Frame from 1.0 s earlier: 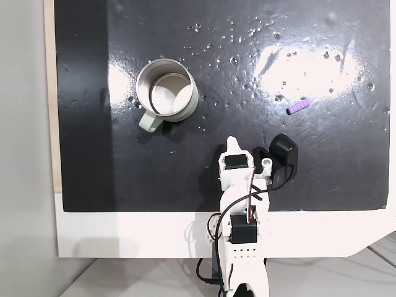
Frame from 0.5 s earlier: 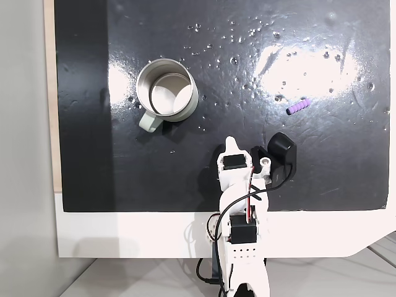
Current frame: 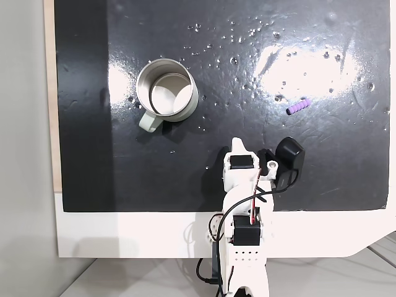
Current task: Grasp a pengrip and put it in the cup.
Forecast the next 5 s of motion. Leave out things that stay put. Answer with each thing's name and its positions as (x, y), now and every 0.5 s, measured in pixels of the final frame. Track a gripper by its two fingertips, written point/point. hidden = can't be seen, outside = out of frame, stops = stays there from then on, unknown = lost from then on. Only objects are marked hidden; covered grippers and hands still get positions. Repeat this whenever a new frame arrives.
gripper: (241, 140)/(241, 140) (255, 131)/(255, 131) (277, 132)/(277, 132) (301, 127)/(301, 127) (312, 115)/(312, 114) (309, 110)/(309, 97) (302, 113)/(298, 96) (302, 116)/(301, 114) (277, 116)/(277, 116) (207, 120)/(207, 119) (180, 91)/(180, 91)

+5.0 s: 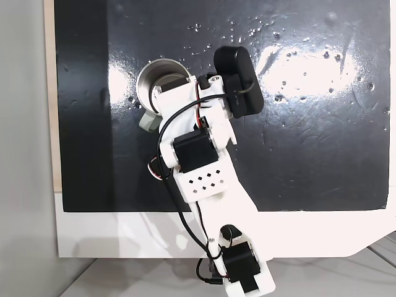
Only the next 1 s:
gripper: (180, 91)/(180, 91) (161, 83)/(161, 82) (158, 84)/(147, 58)

